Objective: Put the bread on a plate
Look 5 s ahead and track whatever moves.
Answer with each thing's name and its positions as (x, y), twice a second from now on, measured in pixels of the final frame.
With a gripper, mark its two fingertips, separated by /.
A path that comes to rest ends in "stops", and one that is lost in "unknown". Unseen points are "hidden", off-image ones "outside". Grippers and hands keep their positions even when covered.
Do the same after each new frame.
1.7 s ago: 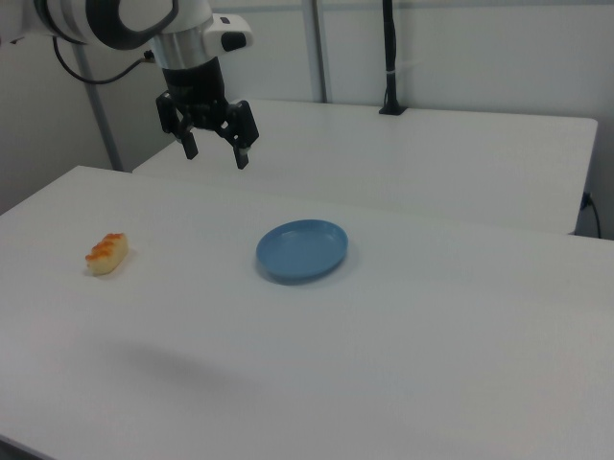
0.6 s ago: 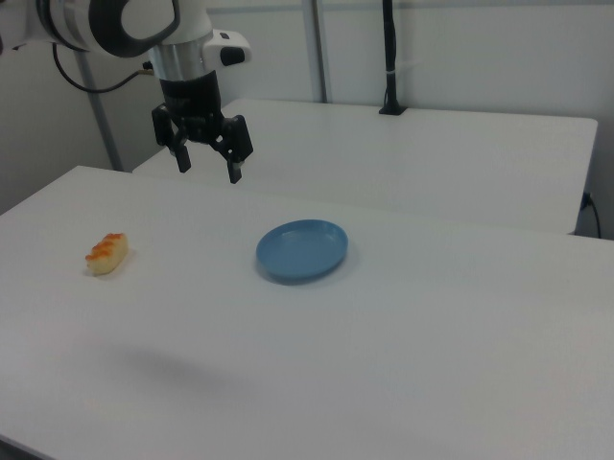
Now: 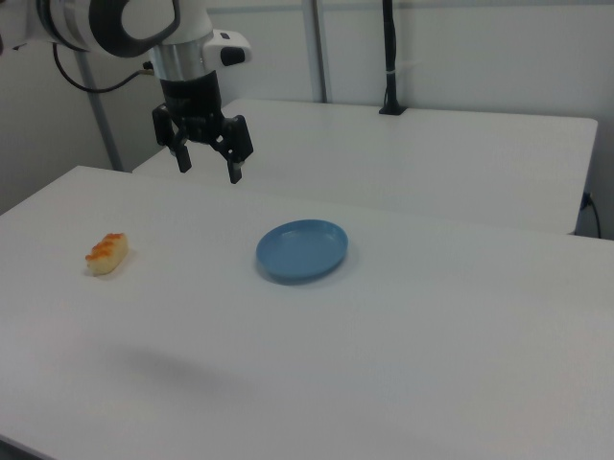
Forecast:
golden bread roll: (107, 254) (107, 254) (107, 254) (107, 254) (107, 254) (107, 254) (107, 254) (107, 254) (113, 242) (123, 218) (169, 196)
gripper: (233, 179)/(188, 171) (232, 180)/(188, 169) (194, 188)/(156, 177) (146, 206)/(110, 196) (123, 217)/(88, 212) (117, 227)/(85, 222) (108, 244)/(76, 240) (114, 255)/(83, 252) (108, 261)/(95, 260) (116, 230)/(105, 228) (165, 203)/(154, 200)

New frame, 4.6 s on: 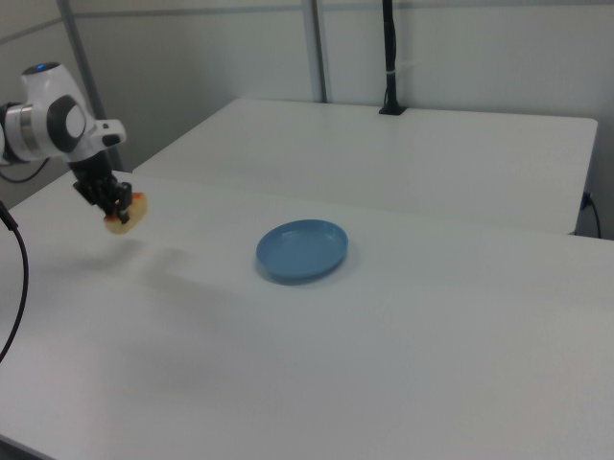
golden bread roll: (126, 213) (181, 191) (228, 183) (263, 187) (282, 211) (289, 229) (293, 242) stops
gripper: (125, 221)/(114, 219) (177, 196)/(166, 194) (231, 191)/(220, 189) (263, 194)/(252, 192) (282, 219)/(272, 217) (288, 239)/(277, 237) (297, 242)/(272, 238) (303, 227)/(273, 221) (254, 167)/(223, 159) (199, 136)/(161, 129) (217, 165)/(179, 157)

